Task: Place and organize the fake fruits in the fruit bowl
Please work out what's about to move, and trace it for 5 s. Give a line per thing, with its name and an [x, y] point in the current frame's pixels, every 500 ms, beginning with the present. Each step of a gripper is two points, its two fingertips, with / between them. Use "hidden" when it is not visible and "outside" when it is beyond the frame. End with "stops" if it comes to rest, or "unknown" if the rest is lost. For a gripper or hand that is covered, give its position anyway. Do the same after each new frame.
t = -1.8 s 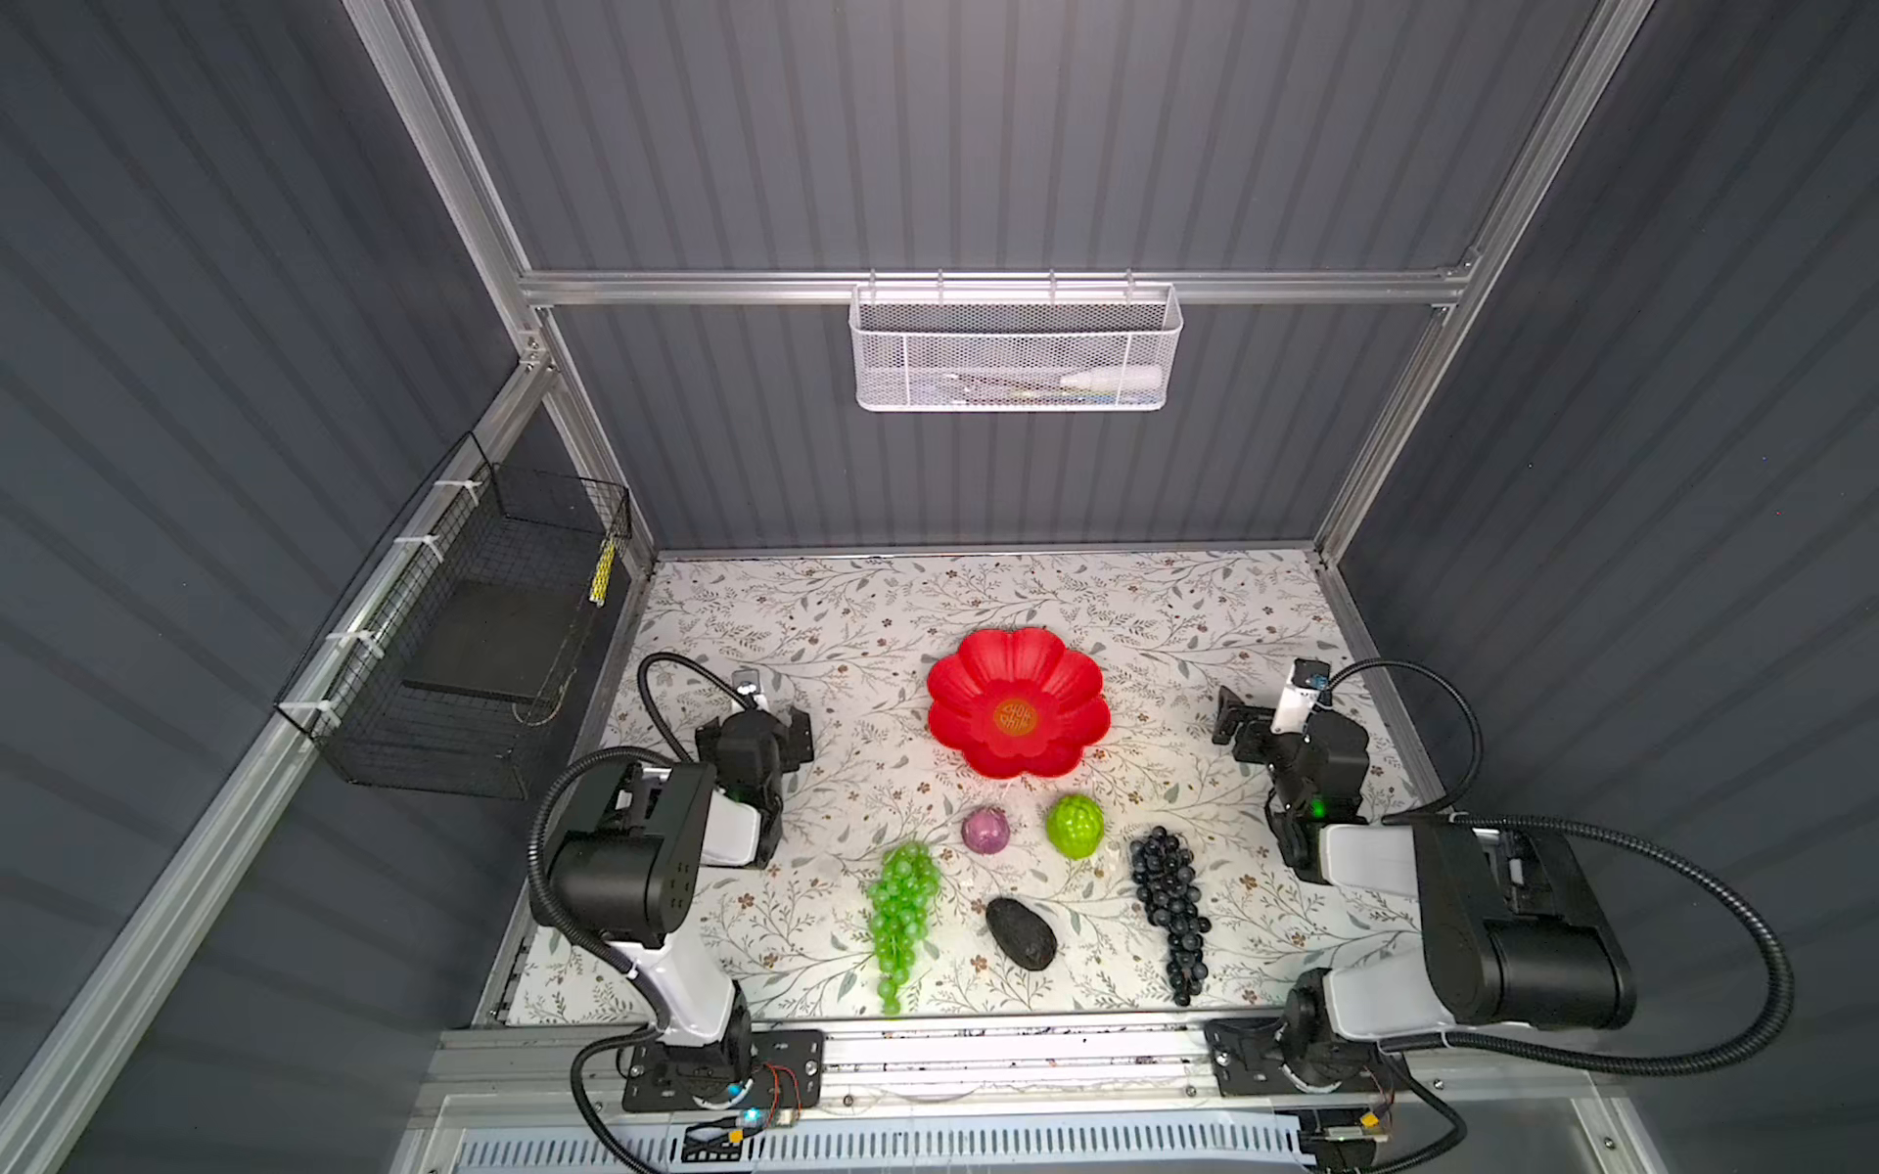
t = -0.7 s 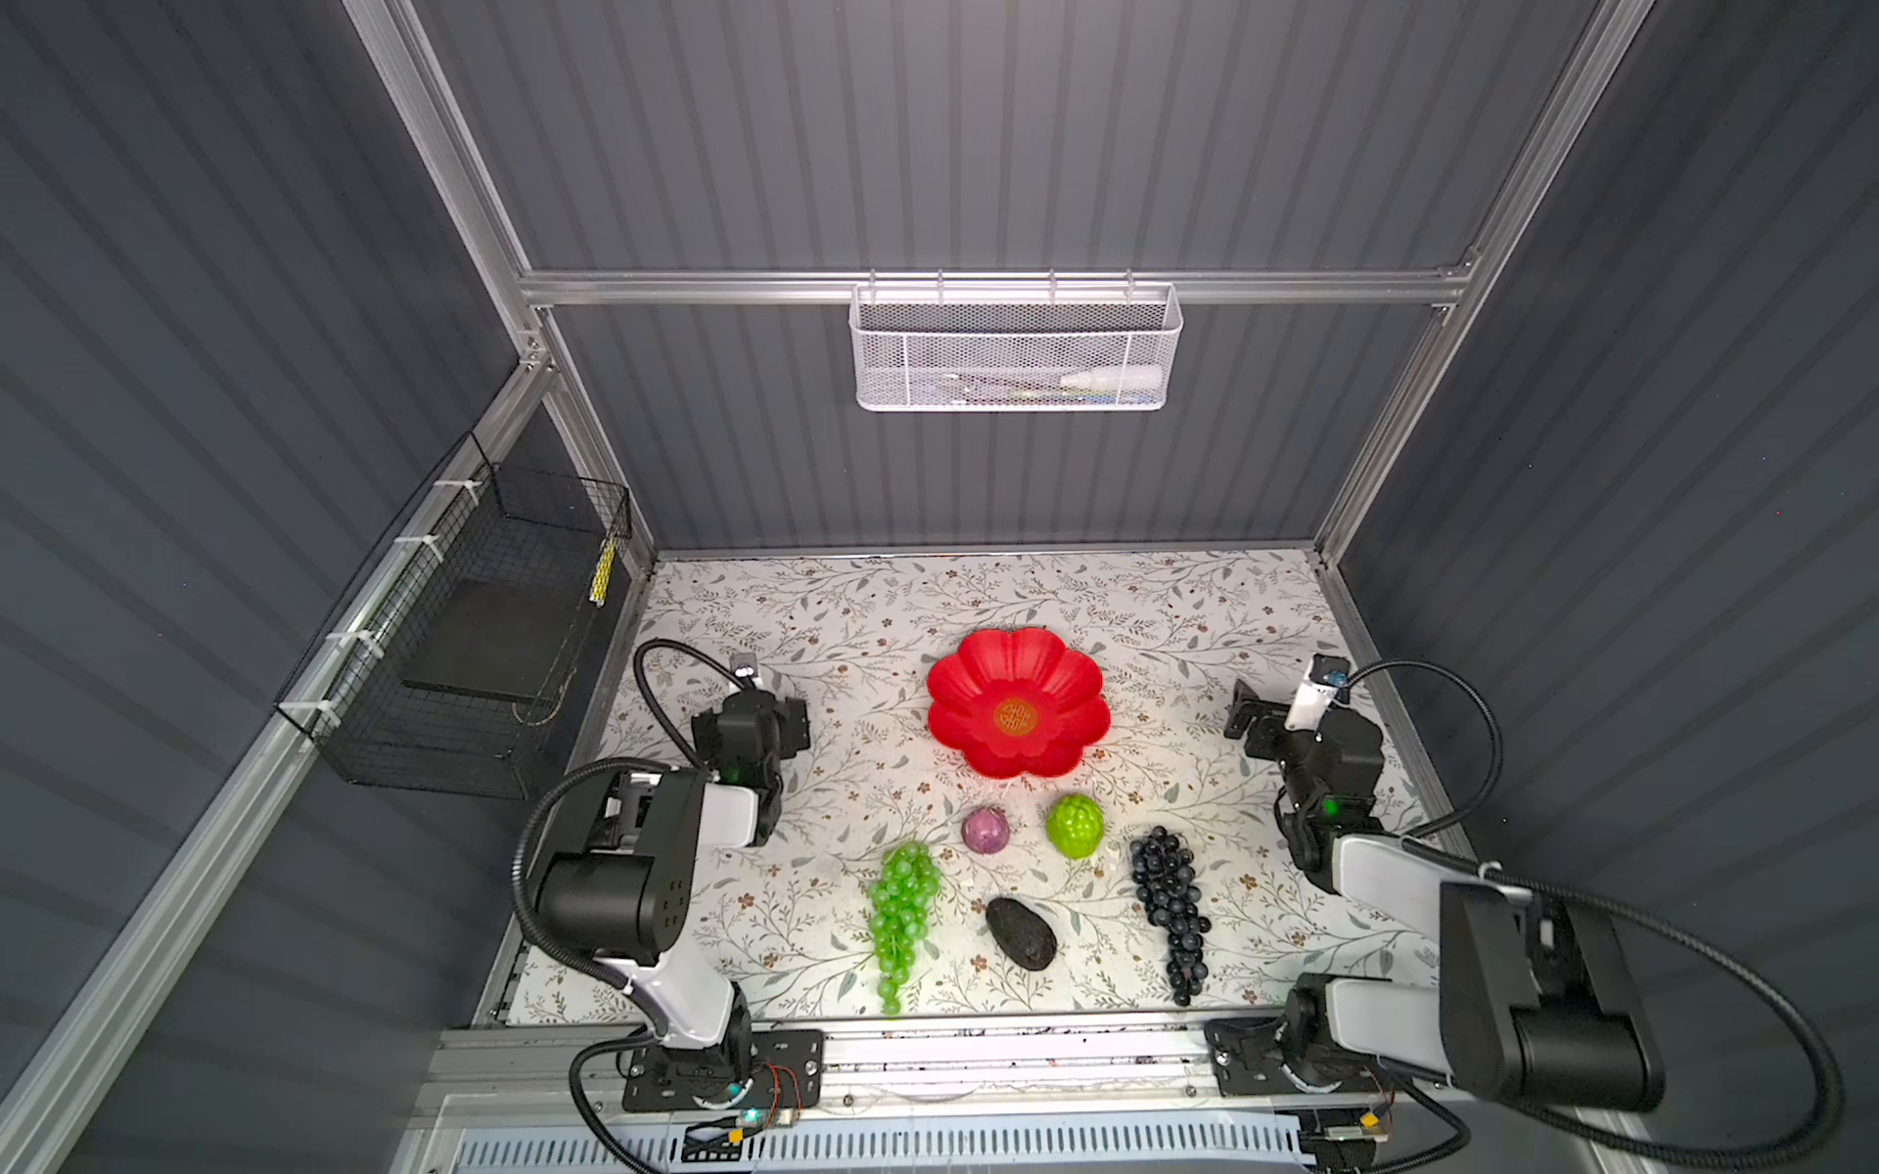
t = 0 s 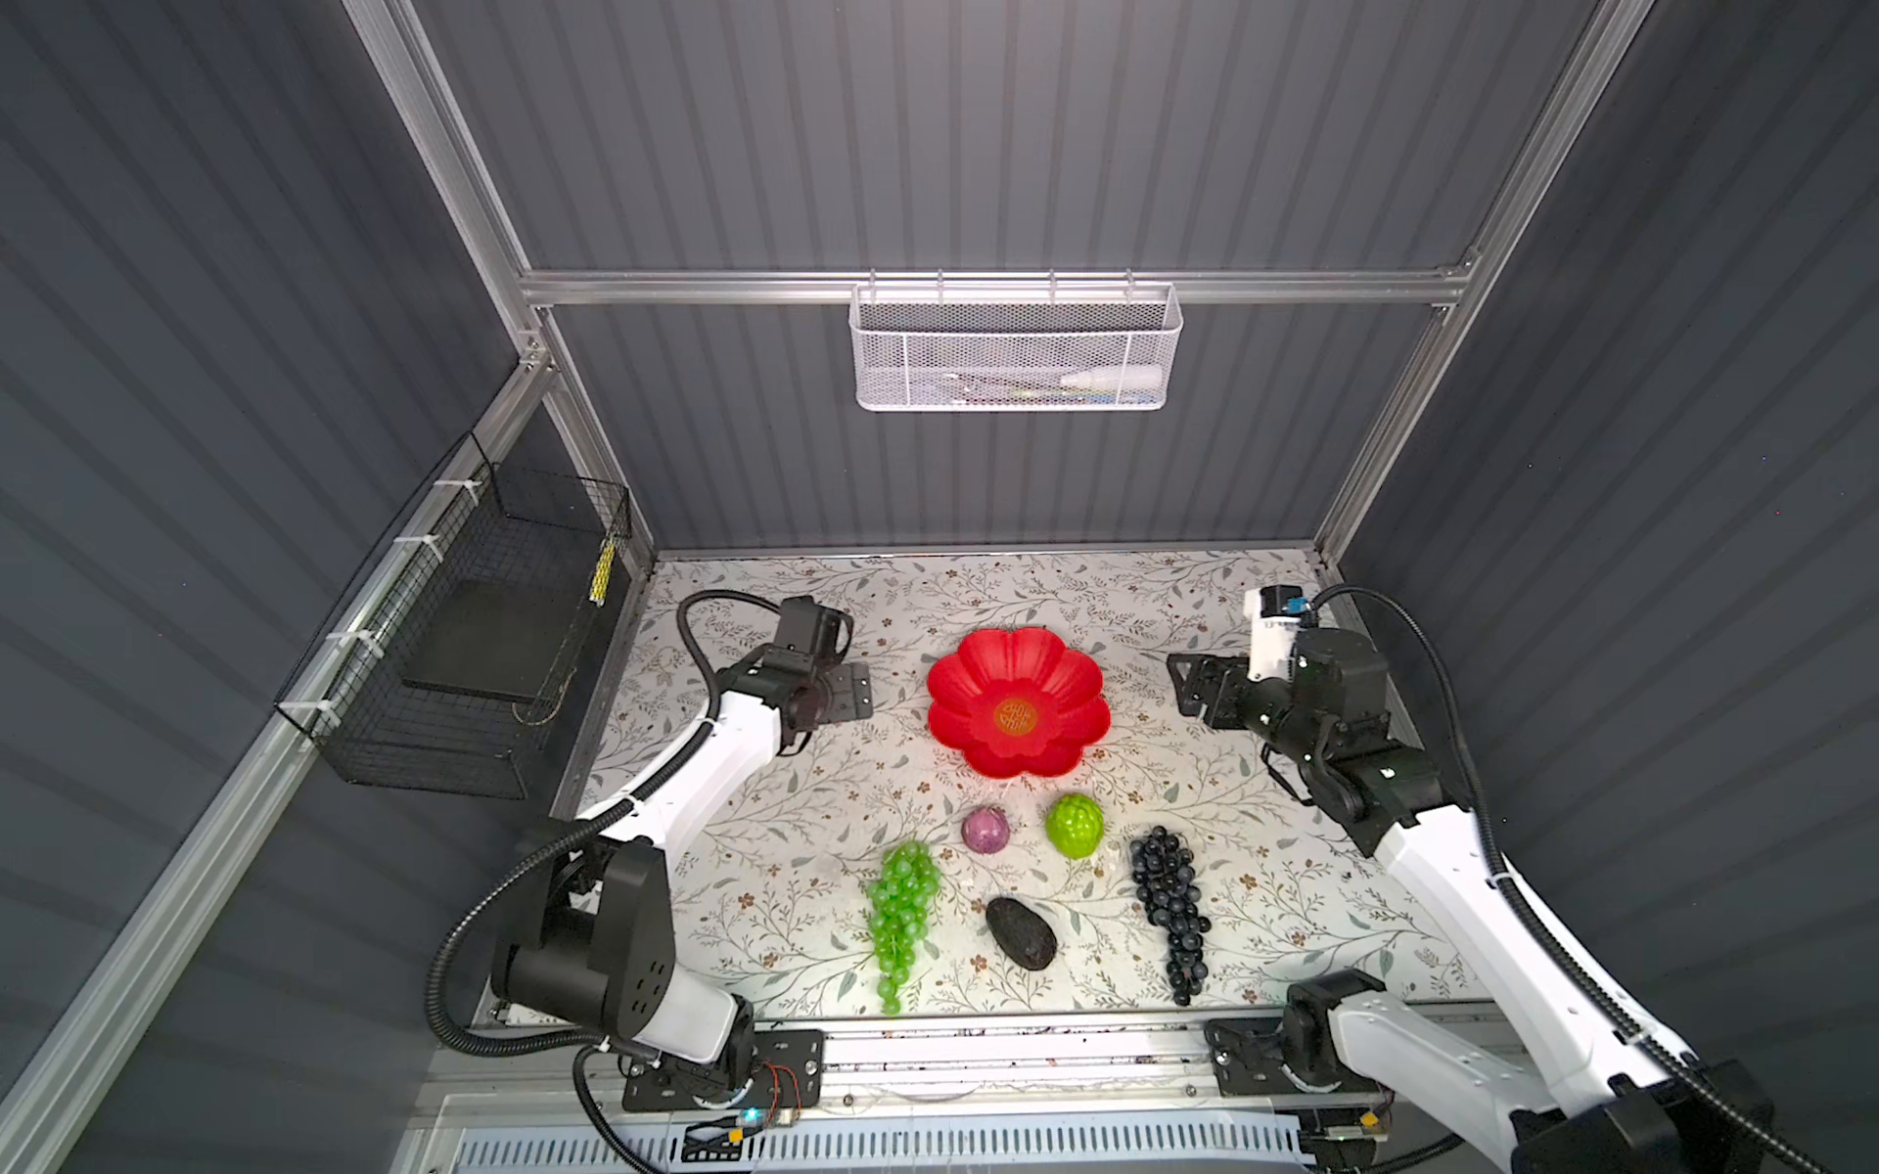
round purple fruit: [983, 831] [983, 831] [981, 832] [977, 836] [975, 784] [987, 705] [997, 679] stops
robot's left gripper: [789, 698]/[856, 690] [924, 778]/[989, 786] [953, 824]/[1009, 833] [959, 834]/[1000, 841] [960, 813]/[997, 817] [981, 686]/[1015, 688] [986, 686]/[1019, 689] [985, 677]/[1030, 680] [974, 658]/[1033, 663] [918, 653]/[986, 658] [864, 702]/[935, 700]
robot's right gripper: [1170, 660]/[1227, 659] [1118, 715]/[1171, 711] [1102, 708]/[1153, 704] [1097, 708]/[1147, 704] [1096, 707]/[1144, 704] [1093, 727]/[1139, 722] [1078, 770]/[1125, 760] [1057, 802]/[1107, 787] [1050, 800]/[1101, 782] [1042, 809]/[1090, 790] [1040, 813]/[1078, 798]

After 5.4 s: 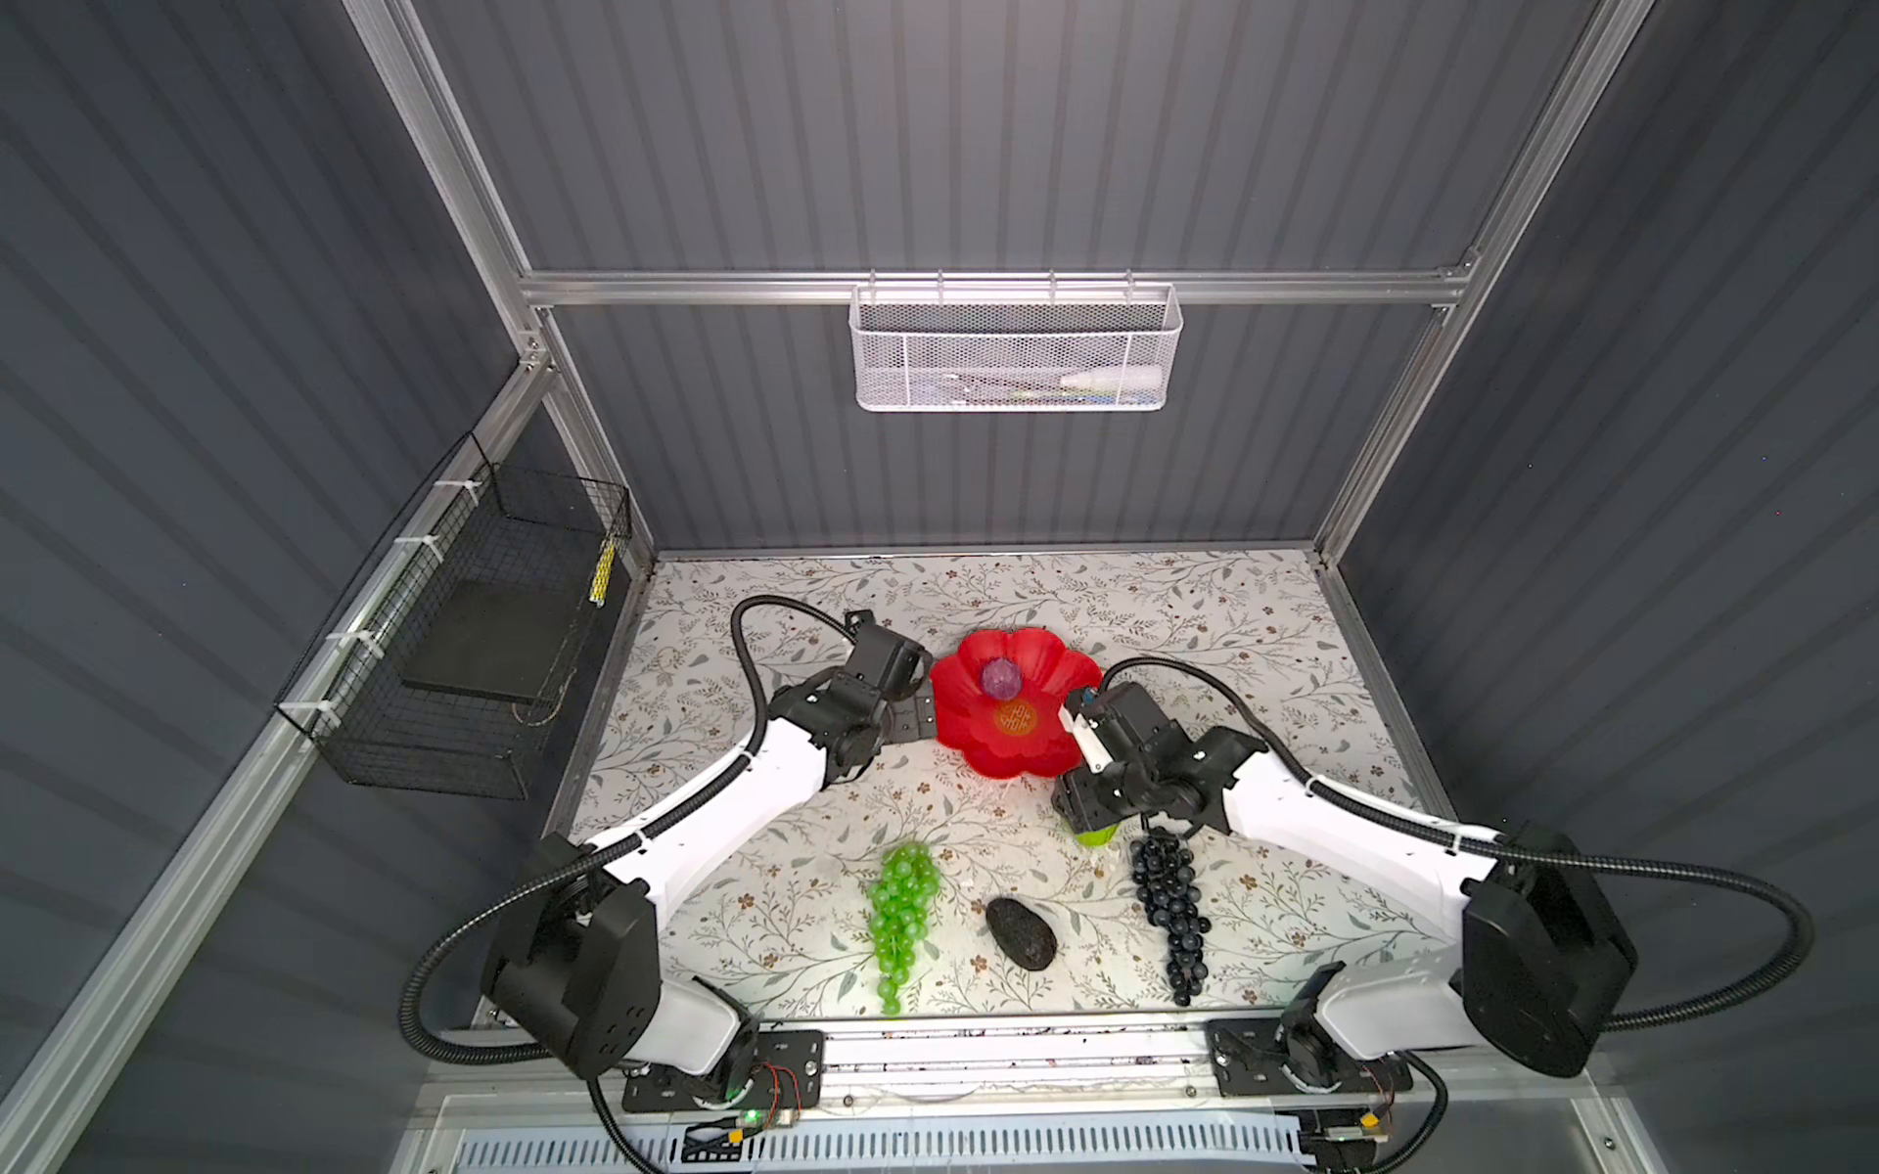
round green fruit: [1092, 816] [1075, 675] [1051, 678] [1044, 682] stops
robot's left gripper: [848, 711]/[920, 703] [827, 739]/[900, 725] [816, 749]/[890, 732] [815, 748]/[889, 730] [814, 759]/[889, 742] [869, 799]/[939, 792] [964, 872]/[1036, 881] [986, 933]/[1052, 937] [1001, 929]/[1040, 932] [984, 949]/[1035, 955] [982, 965]/[1028, 974]
robot's right gripper: [1053, 799]/[1092, 783] [1041, 661]/[1077, 652] [1018, 664]/[1053, 655] [1015, 673]/[1048, 665] [1006, 668]/[1050, 659] [1022, 644]/[1072, 628] [1063, 772]/[1114, 751] stops

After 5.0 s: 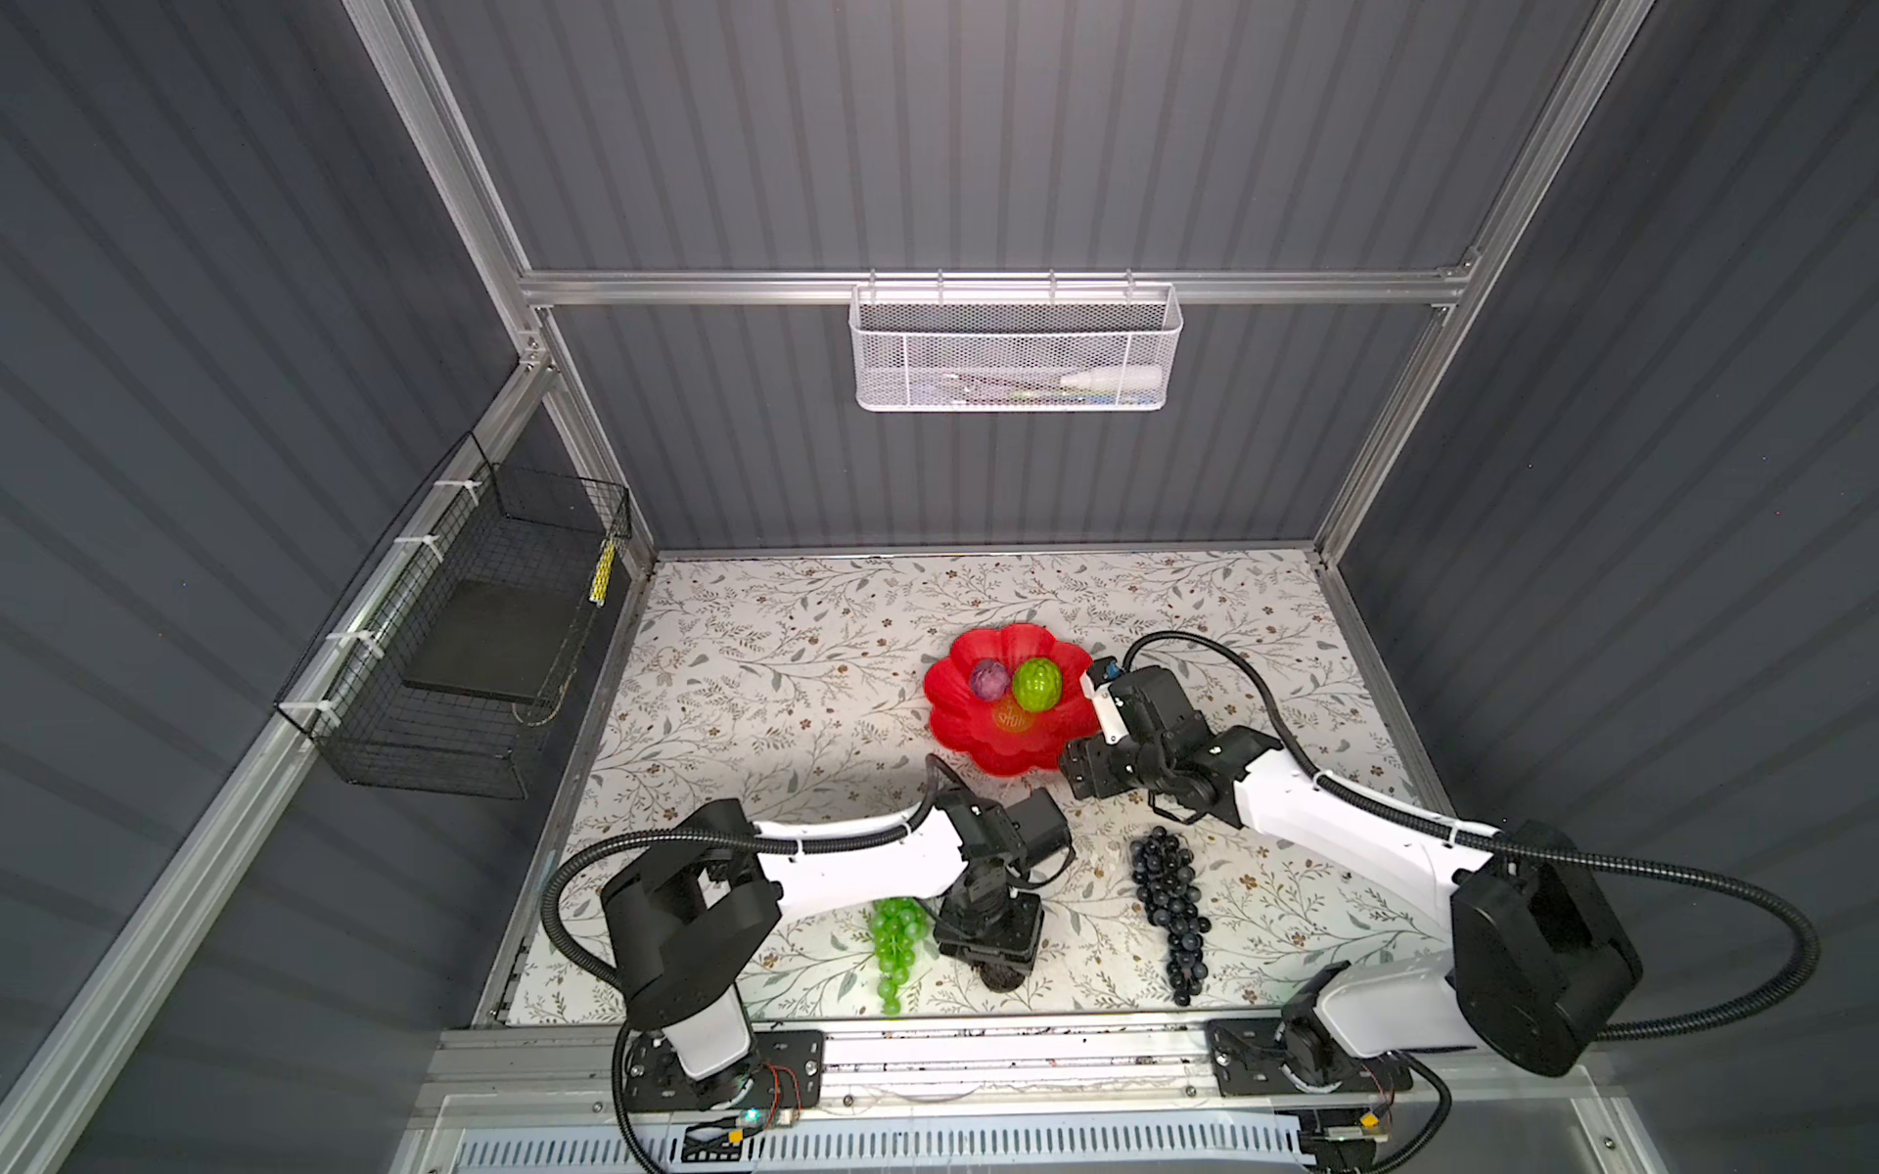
dark avocado: [1001, 951] [1013, 833] [1013, 738] [1001, 716] stops
black grape bunch: [1171, 904] [1171, 904] [1171, 904] [1171, 904] [1171, 904] [1171, 904] [1171, 904] [1171, 904] [1171, 903] [1161, 852] [1131, 757]
robot's left gripper: [982, 965]/[1028, 974] [987, 945]/[1024, 954] [998, 724]/[1032, 728] [986, 726]/[1017, 733] [988, 724]/[1021, 732] [986, 715]/[1035, 725] [956, 703]/[1016, 712] [942, 712]/[1003, 719] [940, 714]/[1001, 720] [936, 723]/[997, 728] [921, 726]/[983, 731]
robot's right gripper: [1058, 758]/[1108, 741] [1057, 756]/[1108, 740] [1085, 726]/[1136, 716] [1097, 748]/[1145, 740] [1103, 756]/[1151, 749] [1121, 767]/[1167, 764] [1166, 800]/[1204, 813] [1164, 820]/[1179, 827] [1168, 811]/[1169, 811] [1169, 798]/[1169, 798] [1157, 713]/[1157, 713]

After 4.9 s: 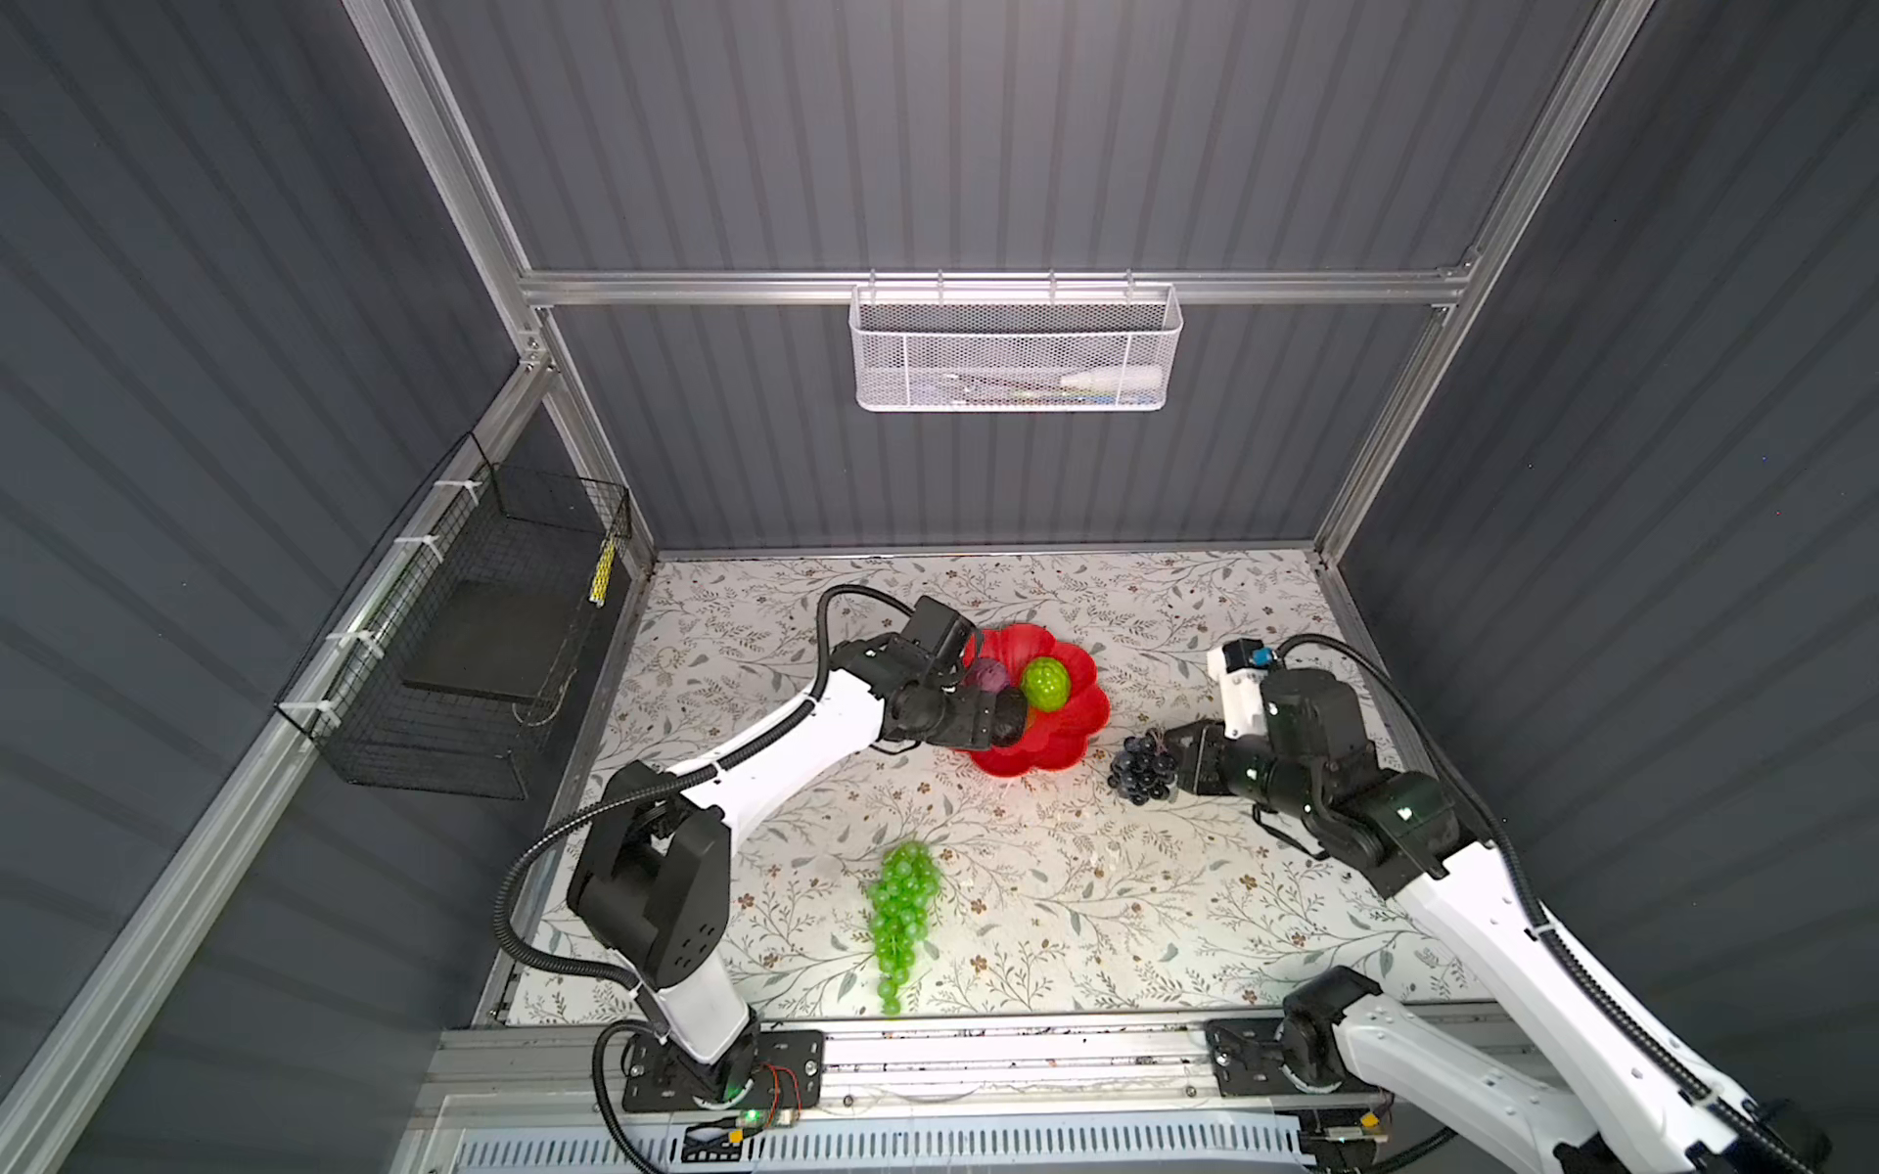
black grape bunch: [1142, 769] [1089, 707] [1028, 704] [1004, 707] [1024, 712] [1038, 714] stops
robot's left gripper: [926, 724]/[988, 729] [900, 736]/[963, 737] [888, 742]/[952, 739] [877, 742]/[943, 738] [878, 742]/[944, 738] [879, 746]/[944, 742] [882, 747]/[947, 743] [877, 757]/[943, 752] [875, 815]/[927, 811] [896, 847]/[927, 844] [892, 854]/[917, 852]
robot's right gripper: [1164, 736]/[1164, 736] [1101, 660]/[1102, 660] [1024, 644]/[1024, 644] [998, 655]/[998, 655] [1039, 667]/[1039, 667] [1056, 666]/[1057, 666] [1065, 674]/[1065, 674] [1054, 661]/[1071, 661] [1061, 646]/[1097, 643] [1068, 668]/[1105, 667] [1065, 671]/[1101, 670]

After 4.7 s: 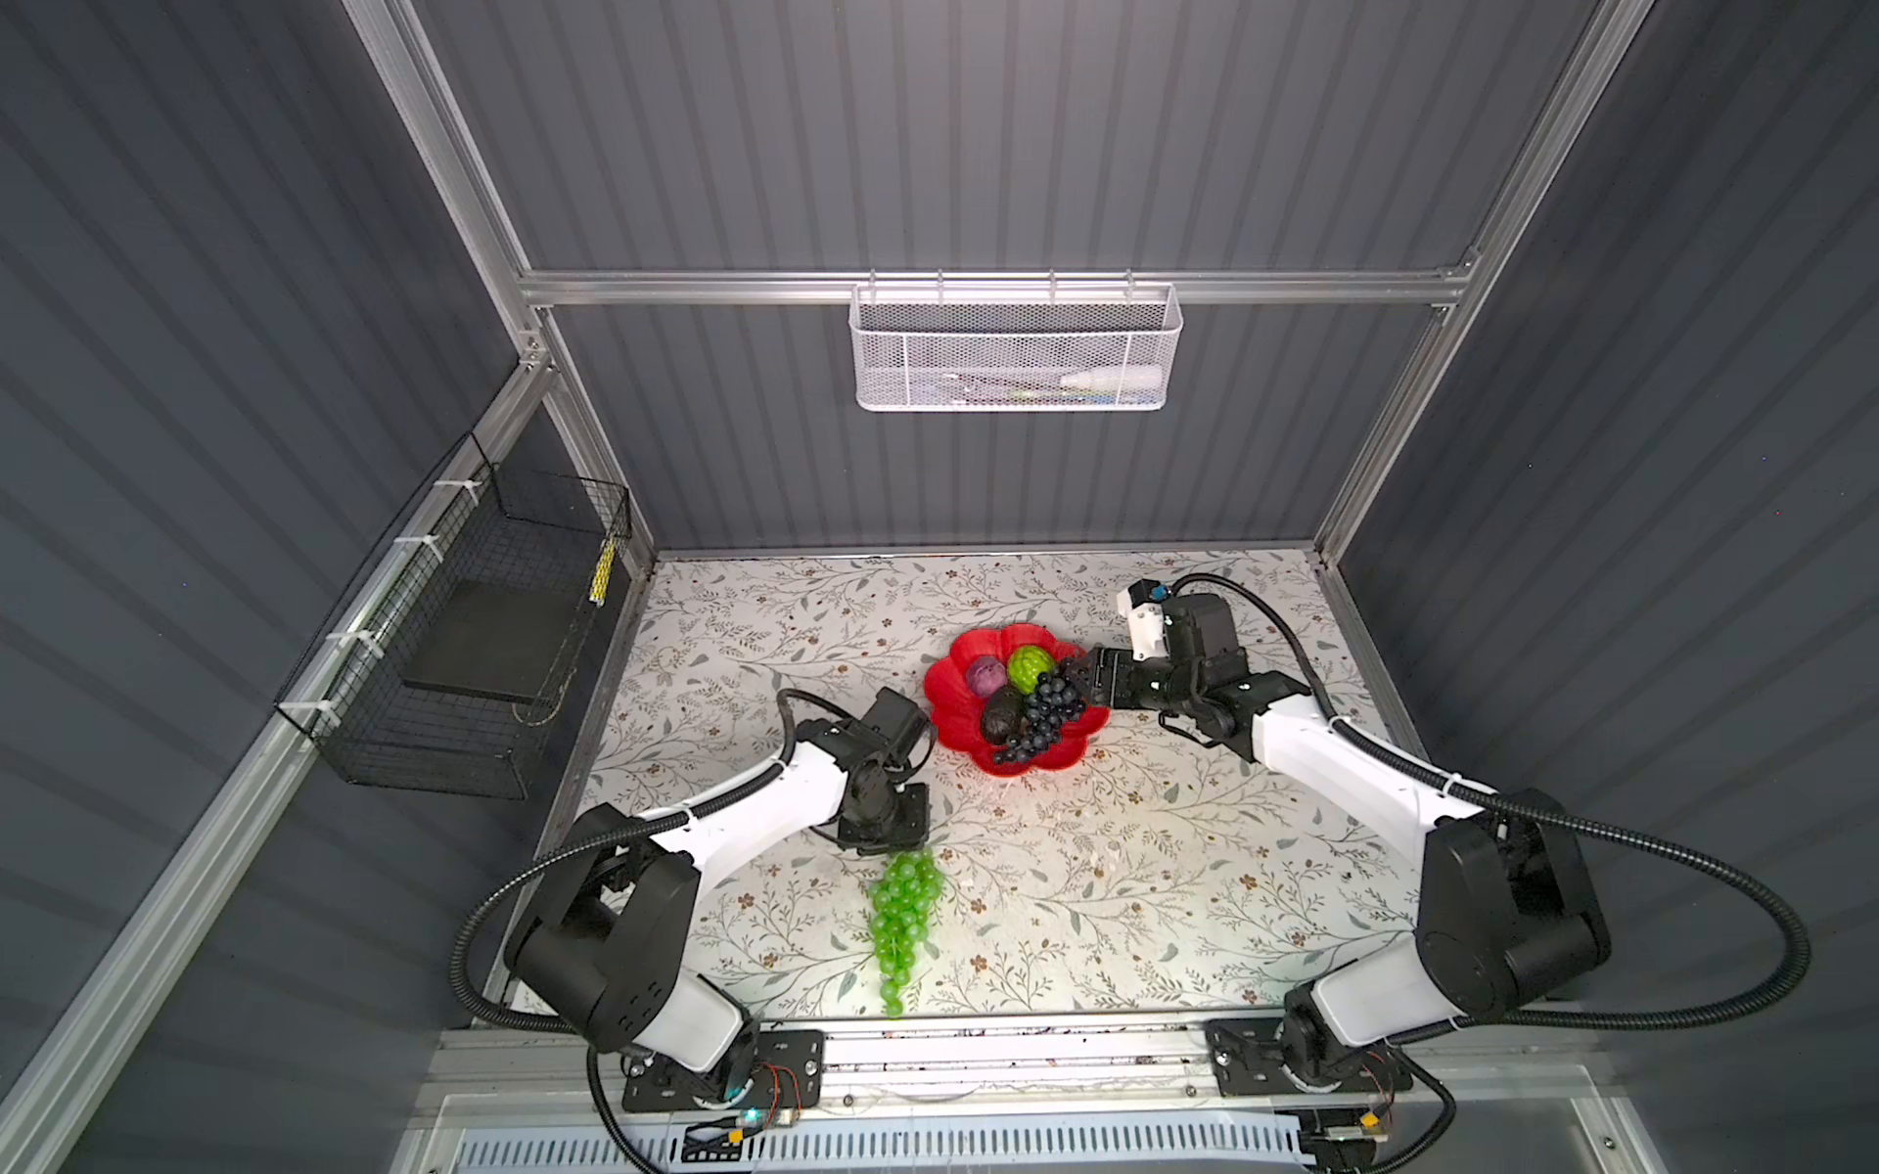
green grape bunch: [901, 916] [899, 919] [898, 919] [923, 850] [960, 781] [1027, 729] [1048, 713] [1024, 727] [994, 728] [980, 725] [976, 716]
robot's left gripper: [898, 847]/[922, 845] [893, 854]/[916, 852] [907, 854]/[909, 854] [911, 828]/[912, 828] [956, 758]/[957, 758] [1036, 685]/[1037, 685] [1060, 676]/[1061, 676] [1015, 698]/[1016, 698] [974, 696]/[975, 696] [958, 689]/[959, 688] [972, 663]/[973, 663]
robot's right gripper: [1068, 668]/[1104, 668] [1064, 671]/[1099, 670] [1061, 675]/[1096, 675] [1063, 674]/[1098, 674] [1069, 662]/[1104, 660] [1077, 673]/[1110, 671] [1096, 676]/[1131, 673] [1079, 685]/[1111, 683] [1018, 714]/[1040, 710] [1003, 732]/[1021, 728] [996, 730]/[1011, 727]

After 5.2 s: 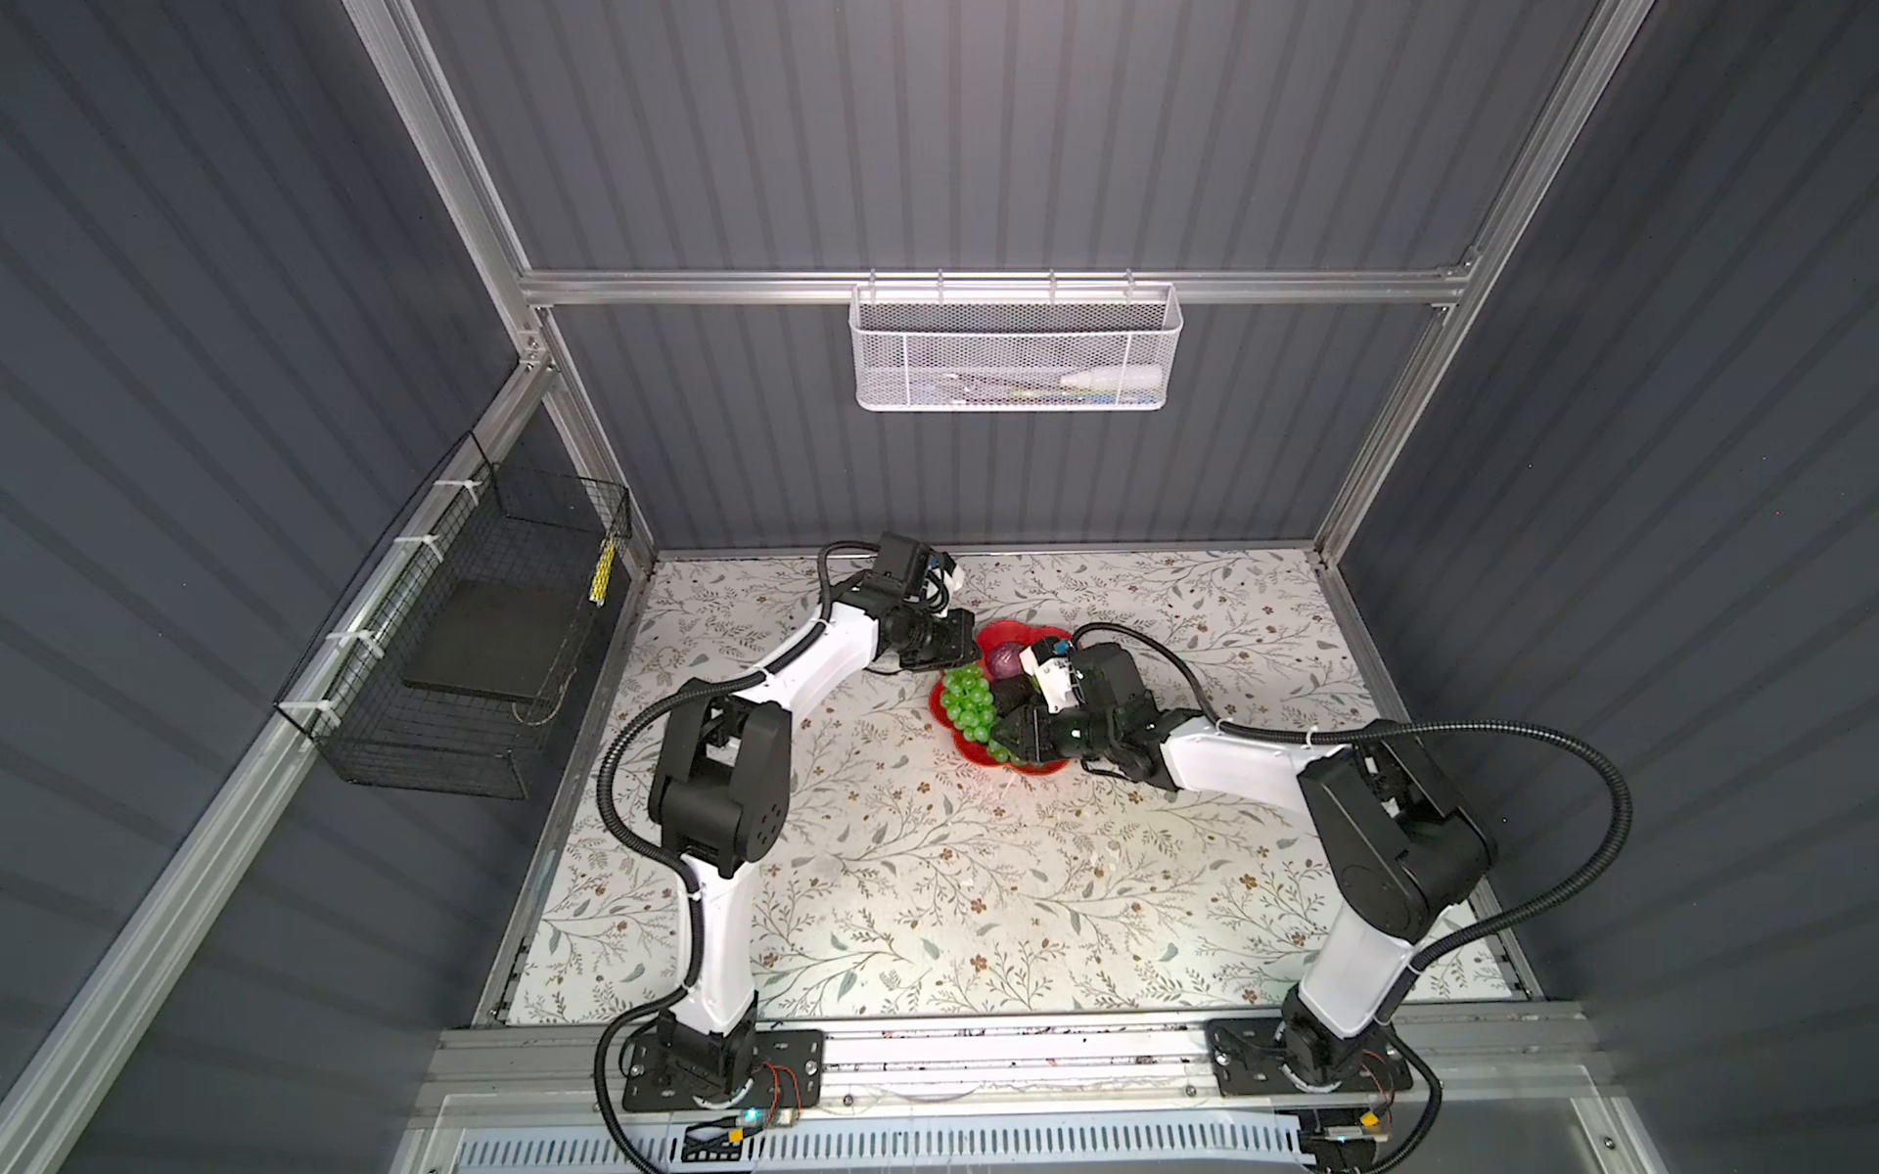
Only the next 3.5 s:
robot's left gripper: [980, 655]/[980, 655] [990, 658]/[991, 658] [1002, 656]/[1004, 656] [980, 645]/[1018, 642] [897, 659]/[961, 660] [765, 705]/[837, 702] [723, 732]/[793, 724] [719, 724]/[788, 714]
robot's right gripper: [991, 732]/[1006, 728] [989, 730]/[1010, 725] [1012, 711]/[1036, 706] [1022, 708]/[1049, 703] [1071, 685]/[1114, 676] [1216, 651]/[1294, 646] [1226, 698]/[1296, 701] [1219, 688]/[1286, 689]

